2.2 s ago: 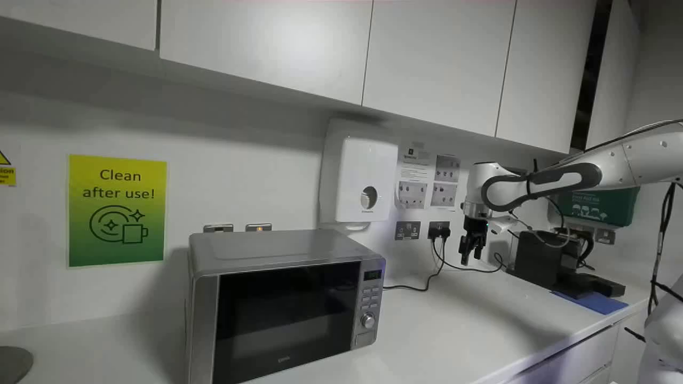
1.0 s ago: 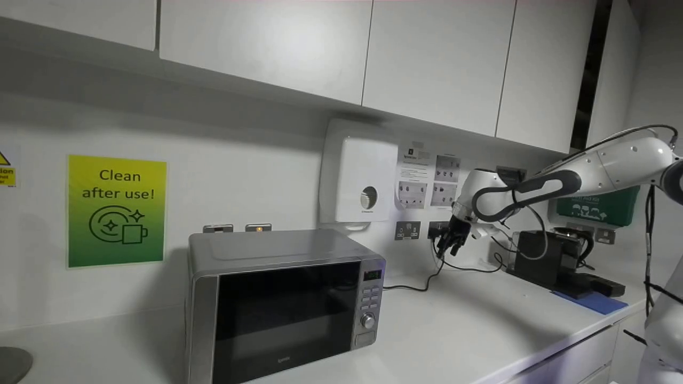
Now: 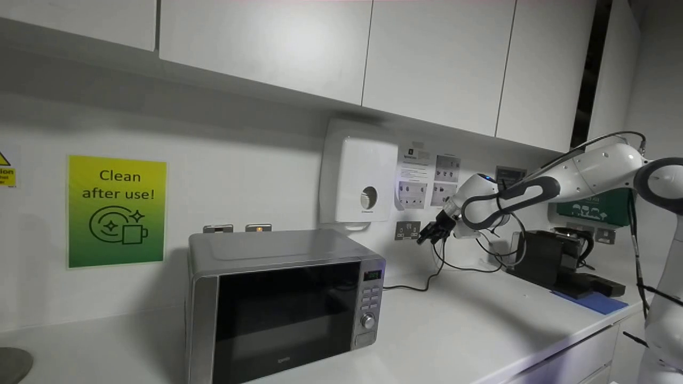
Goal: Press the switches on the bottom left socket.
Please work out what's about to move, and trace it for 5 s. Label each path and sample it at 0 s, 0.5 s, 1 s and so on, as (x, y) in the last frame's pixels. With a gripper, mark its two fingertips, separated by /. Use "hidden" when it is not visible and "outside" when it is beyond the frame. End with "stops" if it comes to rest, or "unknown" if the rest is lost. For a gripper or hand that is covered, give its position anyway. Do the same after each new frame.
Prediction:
gripper: (431, 242)/(418, 243) (426, 233)/(413, 233) (423, 228)/(412, 228) (419, 228)/(415, 228) (416, 229)/(416, 229) (414, 229)/(414, 229) stops

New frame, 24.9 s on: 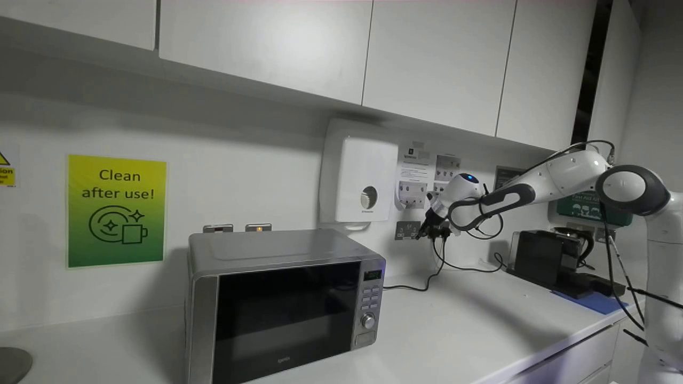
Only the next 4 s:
gripper: (416, 238)/(416, 238) (430, 244)/(430, 244) (452, 247)/(452, 247) (473, 251)/(474, 251) (490, 251)/(490, 251) (500, 240)/(500, 240) (515, 239)/(515, 239) (511, 236)/(510, 236) (502, 231)/(502, 231)

